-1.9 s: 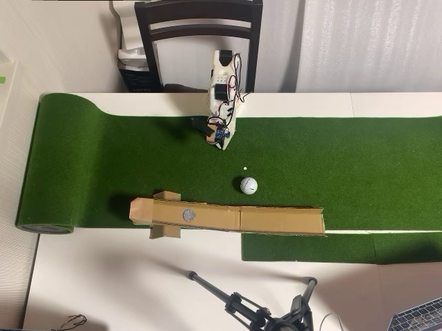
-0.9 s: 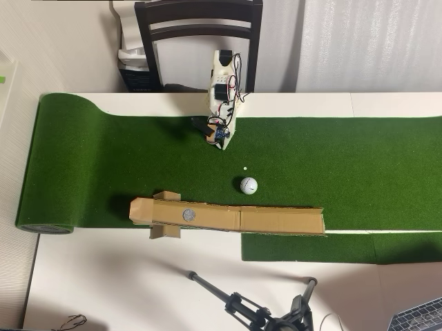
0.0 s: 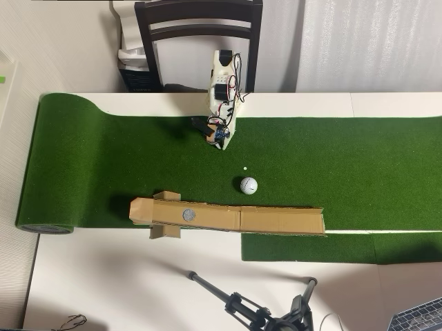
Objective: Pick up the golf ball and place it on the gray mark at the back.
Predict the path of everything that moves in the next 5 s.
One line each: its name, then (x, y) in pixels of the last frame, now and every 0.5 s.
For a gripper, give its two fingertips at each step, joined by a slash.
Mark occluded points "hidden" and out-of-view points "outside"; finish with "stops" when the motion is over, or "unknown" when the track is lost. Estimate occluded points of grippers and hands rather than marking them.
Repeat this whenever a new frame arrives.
gripper: (220, 154)/(220, 154) (222, 149)/(225, 141) (226, 149)/(229, 133) (243, 159)/(244, 142) (259, 166)/(262, 150) (257, 177)/(263, 161) (258, 188)/(264, 172) (266, 189)/(271, 172) (266, 193)/(269, 173) (260, 193)/(263, 173) (259, 192)/(262, 171)

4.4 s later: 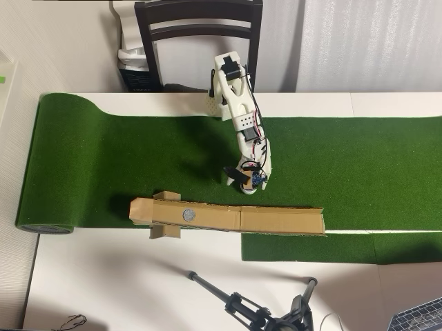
gripper: (261, 194)/(265, 175) (259, 192)/(262, 171) (262, 196)/(266, 176) (264, 196)/(266, 174) (266, 196)/(268, 174) (263, 196)/(265, 174) (264, 197)/(266, 177) (260, 200)/(262, 182) (259, 200)/(262, 184) (258, 200)/(261, 186) (258, 200)/(260, 188)

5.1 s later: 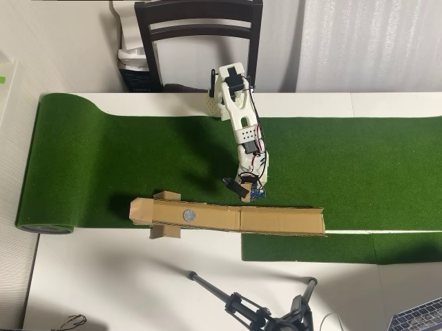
white golf ball: hidden hidden hidden hidden (199, 200) (193, 210) (194, 213) stops
gripper: (258, 200)/(260, 188) (259, 196)/(261, 182) (250, 192)/(254, 178) (225, 207)/(229, 195) (199, 217)/(202, 208) (194, 227)/(197, 217) (197, 230)/(199, 219) stops

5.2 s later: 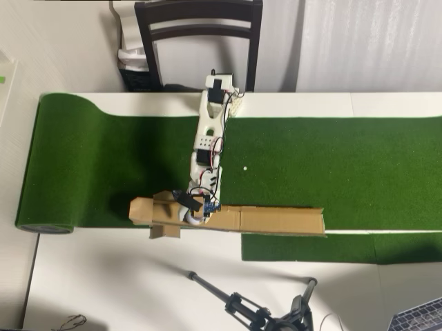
white golf ball: (195, 216) (290, 222) (384, 228) hidden hidden hidden hidden hidden hidden hidden hidden
gripper: (198, 230)/(201, 218) (198, 230)/(201, 218) (209, 218)/(211, 206) (219, 197)/(219, 184) (220, 155)/(220, 148) (221, 135)/(222, 128) (221, 146)/(223, 142) (221, 157)/(223, 150) (229, 158)/(230, 149) (230, 155)/(230, 147) (227, 154)/(227, 154)

